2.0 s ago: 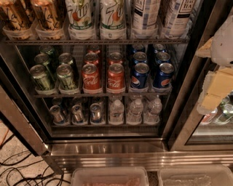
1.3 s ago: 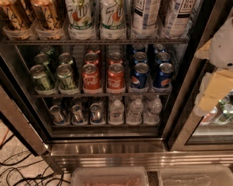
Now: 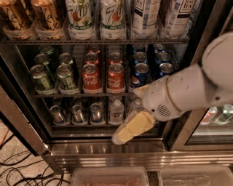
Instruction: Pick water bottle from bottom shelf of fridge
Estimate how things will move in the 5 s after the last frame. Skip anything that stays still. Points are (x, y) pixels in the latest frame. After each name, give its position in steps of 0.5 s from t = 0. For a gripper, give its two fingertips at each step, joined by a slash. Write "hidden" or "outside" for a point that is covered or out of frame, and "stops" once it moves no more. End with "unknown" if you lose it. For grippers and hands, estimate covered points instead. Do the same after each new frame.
robot gripper with yellow fingers: (115, 141)/(134, 91) (104, 151)/(128, 108) (102, 151)/(129, 111) (104, 146)/(134, 109) (106, 141)/(139, 106) (111, 137)/(146, 105) (117, 132)/(152, 104) (117, 133)/(151, 107) (114, 134)/(148, 110) (111, 137)/(145, 114) (107, 141)/(142, 122)

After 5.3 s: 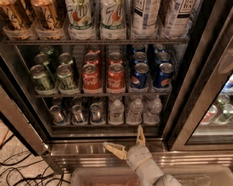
robot gripper with yellow fingers: (104, 144)/(140, 126) (104, 143)/(138, 126) (104, 142)/(136, 126) (108, 138)/(131, 126) (108, 137)/(129, 126) (106, 138)/(130, 126) (105, 139)/(131, 125) (104, 138)/(130, 123) (104, 135)/(130, 120) (103, 133)/(129, 118) (104, 130)/(129, 115)

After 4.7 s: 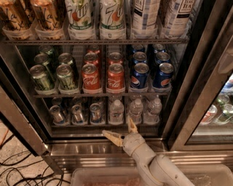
robot gripper with yellow fingers: (103, 132)/(129, 117) (104, 129)/(128, 114) (103, 124)/(127, 111) (103, 118)/(125, 108) (108, 114)/(125, 109) (109, 113)/(123, 110) (109, 112)/(123, 110) (108, 111)/(123, 109) (108, 113)/(123, 109) (107, 116)/(123, 110) (107, 120)/(123, 110)

